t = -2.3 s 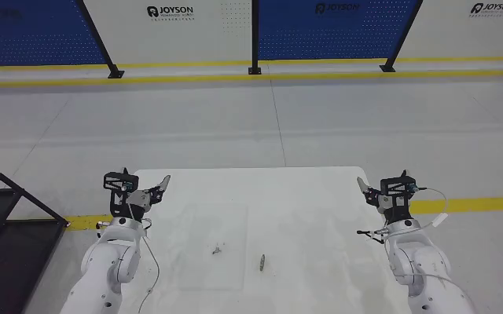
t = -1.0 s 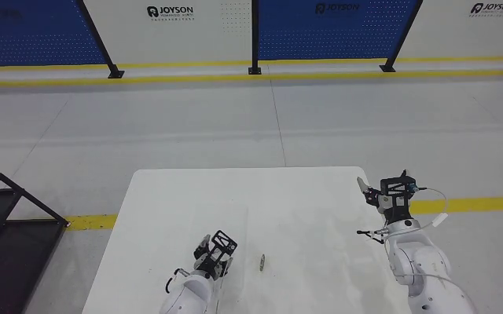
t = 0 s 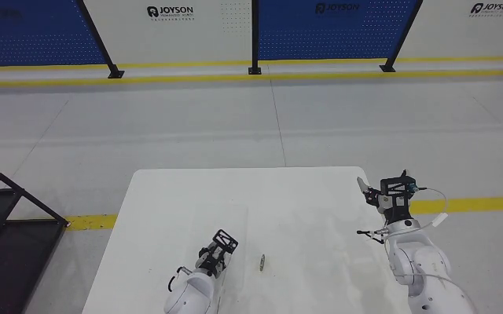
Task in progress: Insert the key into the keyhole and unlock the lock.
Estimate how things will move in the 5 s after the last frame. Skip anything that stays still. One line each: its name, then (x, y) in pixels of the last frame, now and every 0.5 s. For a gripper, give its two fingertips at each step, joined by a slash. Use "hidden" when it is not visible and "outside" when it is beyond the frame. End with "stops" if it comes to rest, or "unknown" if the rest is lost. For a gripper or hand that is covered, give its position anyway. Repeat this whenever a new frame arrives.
robot's left gripper: (213, 243)/(225, 252) (216, 244)/(221, 248) (217, 245)/(218, 246) (213, 242)/(213, 242) (201, 229)/(201, 229) (189, 234)/(189, 234) stops
robot's right gripper: (353, 180)/(403, 173) (353, 180)/(403, 173) (353, 180)/(403, 173) (353, 180)/(403, 173) (353, 180)/(403, 173) (349, 182)/(398, 174) (265, 267)/(300, 231) (244, 287)/(277, 252) (247, 276)/(274, 253) (251, 267)/(266, 255) (259, 260)/(260, 259)

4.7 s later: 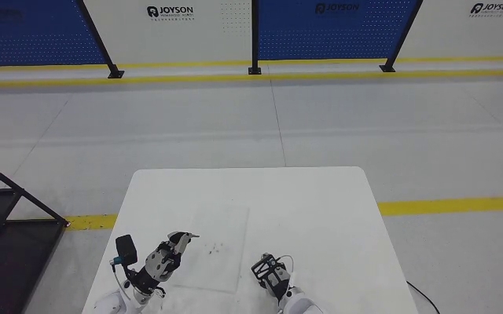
small silver key: (192, 235) (198, 236) (204, 236) (207, 236) (208, 231) (226, 233) (235, 233) (238, 234) stops
brass padlock: (263, 262) (262, 253) (261, 243) (260, 237) (270, 232) (262, 234) stops
robot's left gripper: (189, 234)/(189, 234) (189, 234)/(189, 234) (199, 234)/(199, 234) (203, 233)/(203, 234) (201, 229)/(201, 229) (219, 231)/(218, 231) (228, 230)/(228, 230) stops
robot's right gripper: (254, 265)/(265, 256) (258, 255)/(258, 255) (257, 233)/(258, 232) (255, 236)/(255, 235) (267, 229)/(267, 229) (258, 231)/(258, 230) stops

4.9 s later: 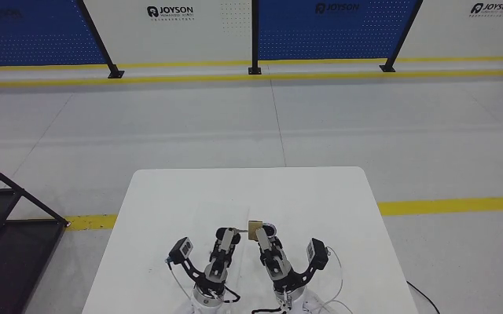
robot's left gripper: (231, 228)/(231, 229) (232, 227)/(232, 228) (232, 227)/(232, 227) (230, 230)/(230, 230) (233, 233)/(233, 233) (233, 233)/(233, 234) (237, 236)/(237, 236) (236, 228)/(232, 243) (236, 235)/(236, 242) stops
robot's right gripper: (257, 227)/(257, 227) (257, 227)/(257, 227) (257, 224)/(257, 224) (260, 228)/(260, 227) (258, 229)/(258, 228) (253, 231)/(253, 231) (249, 234)/(249, 233) (251, 233)/(251, 232) (250, 233)/(250, 232) stops

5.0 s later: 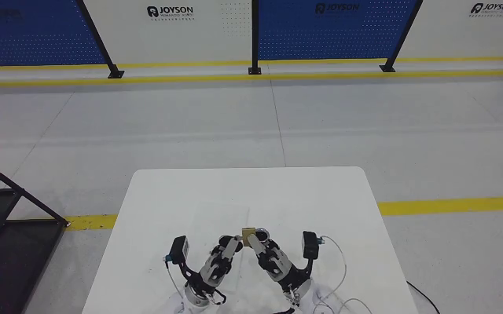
robot's left gripper: (237, 238)/(237, 239) (242, 242)/(242, 243) (240, 249)/(240, 249) (239, 249)/(239, 249) (234, 237)/(238, 253) (230, 240)/(233, 272) (244, 243)/(244, 271) (245, 245)/(245, 255) (245, 247)/(245, 250) stops

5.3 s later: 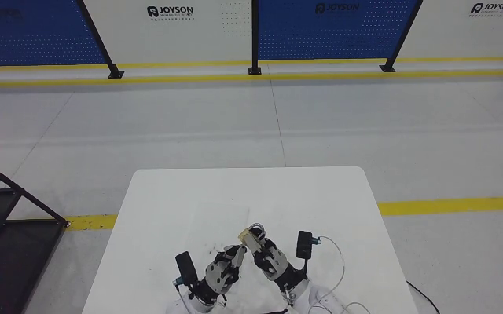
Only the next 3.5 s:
small silver key: (245, 242) (245, 241) (244, 241) (244, 241) (240, 244) (230, 254) (222, 261) (225, 258)
brass padlock: (251, 235) (251, 234) (251, 234) (251, 233) (247, 235) (233, 243) (224, 251) (232, 249)
robot's left gripper: (244, 246)/(244, 247) (243, 245)/(243, 246) (243, 244)/(243, 244) (242, 244)/(243, 245) (210, 232)/(237, 265) (164, 232)/(189, 265) stops
robot's right gripper: (244, 233)/(244, 233) (245, 232)/(246, 231) (244, 231)/(245, 231) (244, 231)/(244, 231) (246, 231)/(246, 230) (219, 252)/(220, 251) (207, 257)/(222, 250) (205, 258)/(241, 239)

